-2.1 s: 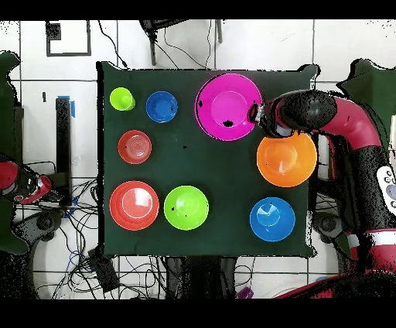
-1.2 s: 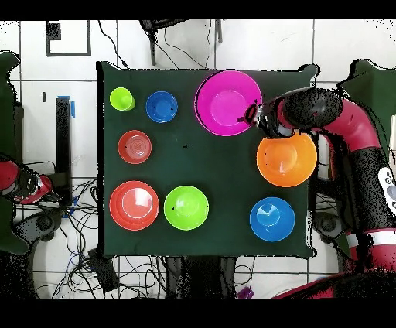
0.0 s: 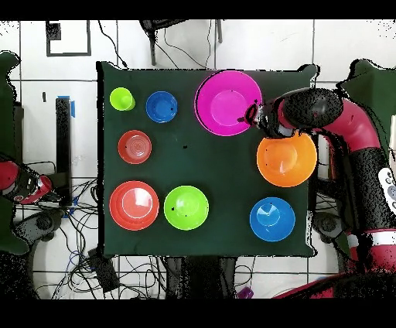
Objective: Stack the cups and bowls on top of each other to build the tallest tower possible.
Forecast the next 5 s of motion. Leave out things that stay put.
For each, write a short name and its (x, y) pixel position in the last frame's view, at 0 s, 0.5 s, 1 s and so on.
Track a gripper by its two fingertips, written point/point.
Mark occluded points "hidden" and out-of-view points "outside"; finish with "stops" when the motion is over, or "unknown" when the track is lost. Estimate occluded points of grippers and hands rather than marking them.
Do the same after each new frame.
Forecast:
gripper: (243, 119)/(253, 123) (243, 119)/(253, 123) (243, 120)/(253, 124) (244, 121)/(255, 125) (252, 123)/(262, 127) (267, 121)/(278, 126) (257, 131)/(269, 136) (235, 135)/(247, 139) (206, 121)/(219, 125) (193, 118)/(206, 121) (193, 120)/(206, 123)

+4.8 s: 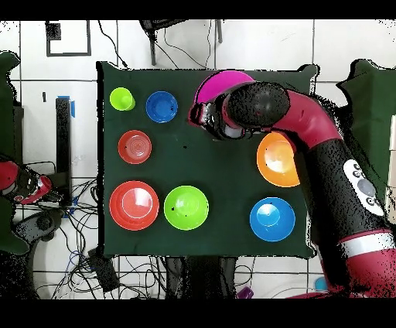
gripper: (193, 119)/(206, 123) (192, 117)/(204, 121) (184, 105)/(194, 110) (176, 103)/(187, 109) (167, 105)/(177, 111) (153, 105)/(164, 110) (151, 101)/(161, 107) (150, 95)/(160, 101) (150, 92)/(159, 98) (147, 92)/(157, 98) (139, 92)/(149, 97)

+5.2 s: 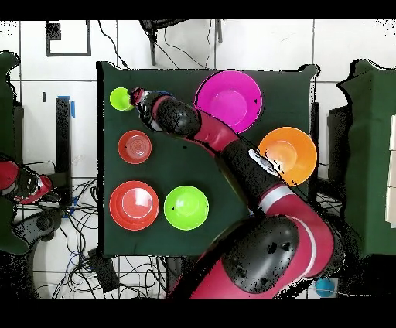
lime green cup: (123, 99) (123, 99) (124, 100) (131, 102) (140, 105) (139, 104) (140, 102) (137, 101) (133, 100) (132, 97) (140, 94)
dark blue cup: hidden (162, 107) (163, 107) (170, 104) (177, 100) stops
gripper: (132, 91)/(142, 97) (120, 96)/(131, 101) (129, 103)/(140, 108) (139, 104)/(150, 108) (150, 102)/(160, 107) (150, 101)/(160, 107) (150, 101)/(159, 106) (146, 104)/(156, 110) (142, 103)/(151, 109) (130, 86)/(140, 93) (131, 84)/(140, 92)

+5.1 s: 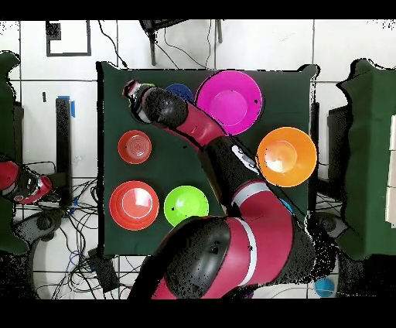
large magenta bowl: (229, 103) (229, 103) (229, 103) (229, 103) (229, 103) (229, 103) (230, 103) (229, 104) (229, 105) (229, 106) (223, 110)
lime green cup: (142, 93) (142, 91) (142, 90) (142, 90) (142, 90) (142, 90) (142, 90) (138, 92) (134, 93) stops
gripper: (129, 87)/(139, 94) (124, 95)/(134, 102) (129, 108)/(140, 113) (138, 107)/(149, 112) (144, 92)/(155, 98) (151, 80)/(161, 86) (153, 80)/(163, 87) (147, 81)/(155, 89) (138, 82)/(147, 89) (132, 82)/(141, 88) (126, 83)/(134, 90)

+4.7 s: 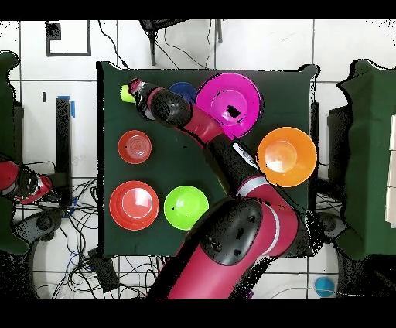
large magenta bowl: (228, 106) (219, 113) (203, 132) (196, 140) (196, 140) (196, 140) (195, 140) (196, 139) (203, 134) (224, 137) (227, 137)
lime green cup: (134, 93) (132, 95) (129, 95) (128, 95) (127, 95) (127, 96) (128, 99) (133, 101) (149, 97) (151, 95) hidden
gripper: (130, 82)/(139, 89) (124, 85)/(132, 92) (120, 89)/(128, 96) (118, 90)/(126, 96) (118, 90)/(126, 97) (118, 90)/(126, 97) (115, 97)/(125, 102) (124, 103)/(134, 107) (142, 93)/(142, 93) (146, 91)/(146, 91) (140, 105)/(140, 105)

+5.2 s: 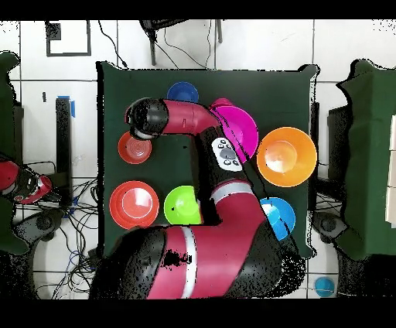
large magenta bowl: (226, 136) (229, 136) (237, 131) (245, 125) (249, 122) (249, 119) stops
lime green cup: hidden (172, 133) (195, 138) (206, 140) (211, 135) (211, 137) (205, 142) (200, 140) (199, 128) (211, 119) (244, 114)
gripper: (143, 119)/(143, 119) (168, 127)/(168, 127) (191, 134)/(191, 134) (198, 137)/(198, 137) (202, 127)/(202, 127) (203, 129)/(203, 129) (196, 135)/(196, 135) (190, 132)/(190, 132) (190, 116)/(190, 116) (199, 106)/(199, 106) (235, 101)/(235, 101)

